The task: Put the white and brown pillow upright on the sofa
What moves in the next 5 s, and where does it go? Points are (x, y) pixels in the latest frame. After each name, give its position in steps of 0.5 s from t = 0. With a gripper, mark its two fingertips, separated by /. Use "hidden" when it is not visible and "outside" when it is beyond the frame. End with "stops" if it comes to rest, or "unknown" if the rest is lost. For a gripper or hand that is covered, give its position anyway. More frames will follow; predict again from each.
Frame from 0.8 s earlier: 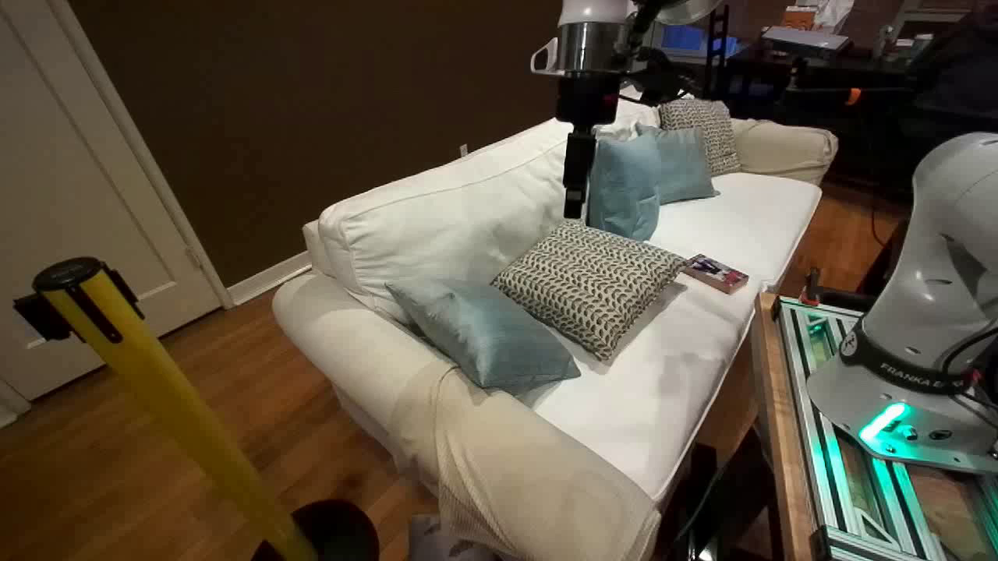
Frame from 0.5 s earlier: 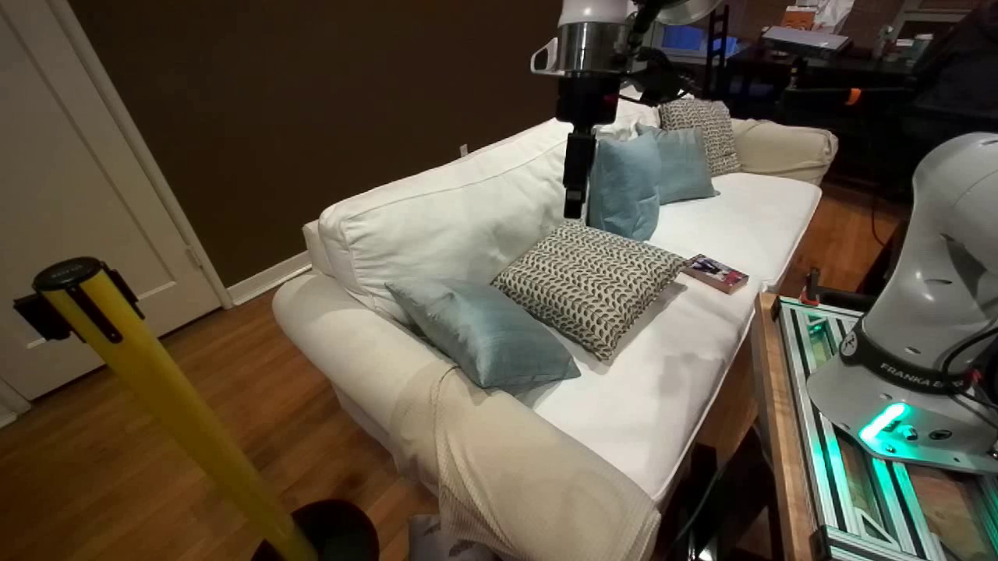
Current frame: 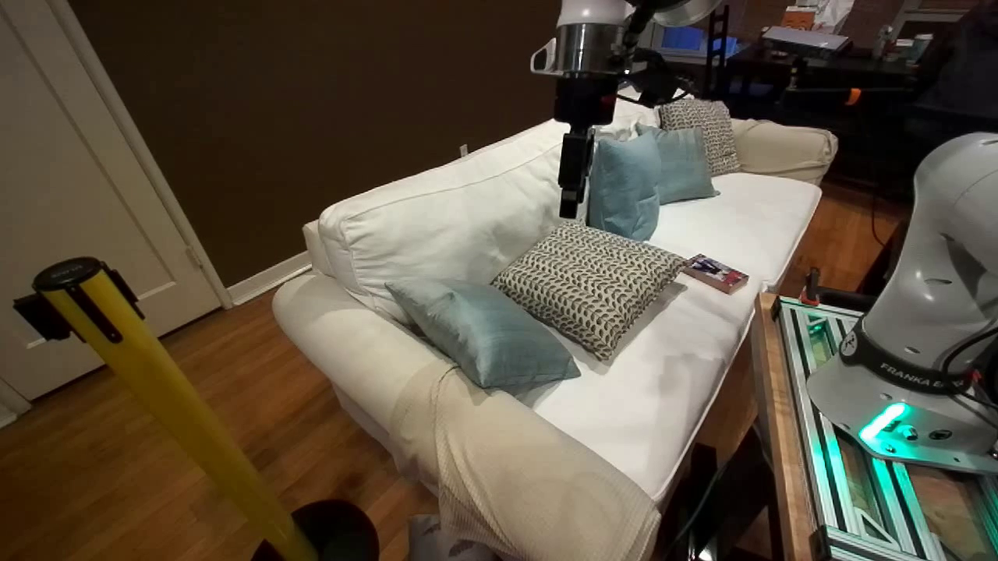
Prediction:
white and brown patterned pillow: (589, 284) (589, 284) (589, 284) (589, 284) (589, 284) (589, 284) (589, 284) (589, 285) (589, 285) (589, 276) (597, 259)
gripper: (576, 203)/(569, 218) (541, 217)/(516, 235) (548, 230)/(520, 247) (551, 248)/(525, 265) (556, 256)/(531, 275) (556, 256)/(531, 275) (561, 271)/(540, 291) (560, 282)/(551, 292) (557, 285)/(555, 287) (560, 261)/(558, 262) (582, 226)/(580, 226)

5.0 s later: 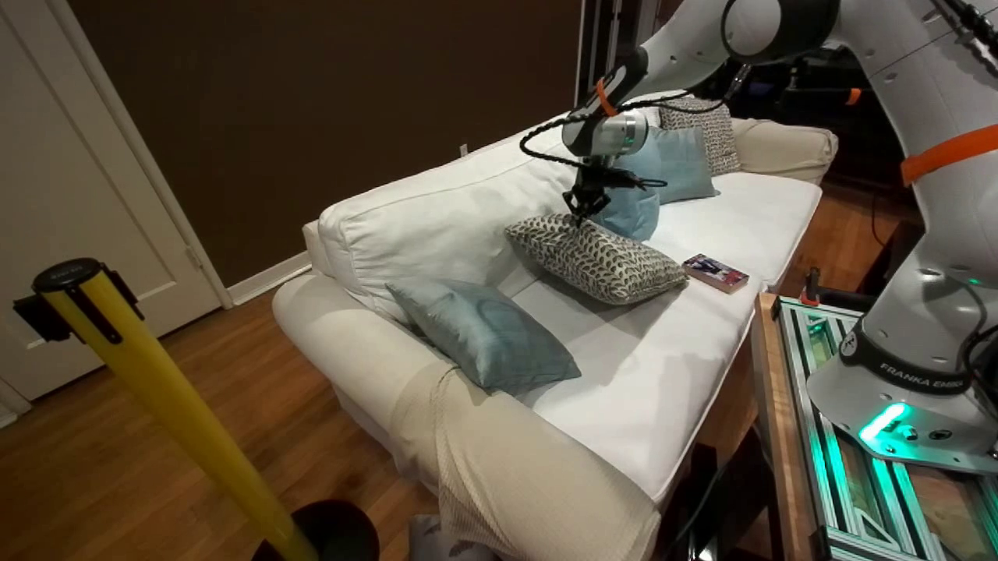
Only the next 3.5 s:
white and brown patterned pillow: (597, 259) (581, 240) (552, 243) (544, 241) (536, 238) stops
gripper: (582, 226)/(580, 226) (585, 191)/(582, 190) (573, 177)/(571, 175) (565, 176)/(563, 174) (542, 188)/(540, 187) (536, 193)/(524, 179) (565, 204)/(534, 187) (589, 246)/(552, 244)

